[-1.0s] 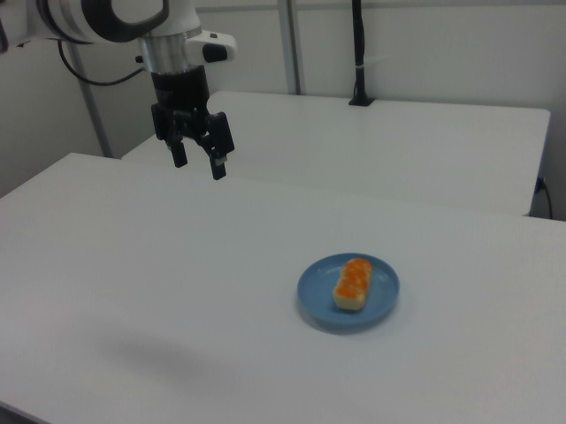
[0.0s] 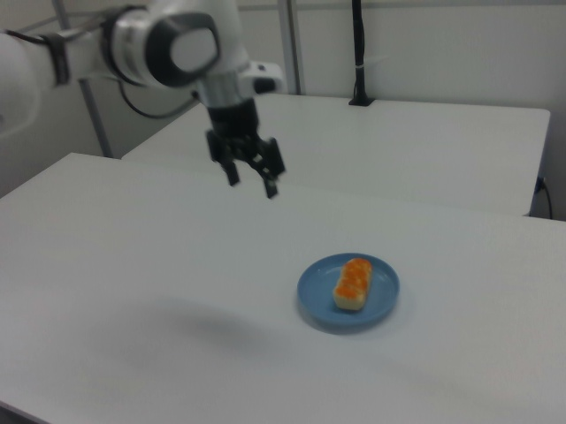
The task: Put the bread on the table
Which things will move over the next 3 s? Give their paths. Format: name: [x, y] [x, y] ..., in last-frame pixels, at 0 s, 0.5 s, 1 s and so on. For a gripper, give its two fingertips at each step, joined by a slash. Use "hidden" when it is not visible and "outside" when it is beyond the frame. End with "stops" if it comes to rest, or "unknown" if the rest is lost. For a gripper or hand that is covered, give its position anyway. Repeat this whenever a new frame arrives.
bread with orange top: [353, 284] [352, 284] [351, 284] [326, 248] [274, 257] [214, 291] [180, 310]
gripper: [272, 195]/[237, 185] [350, 253]/[313, 245] [368, 293]/[333, 287] [359, 255]/[340, 253] [230, 266]/[208, 262] [189, 307]/[168, 301] [205, 242]/[172, 234]

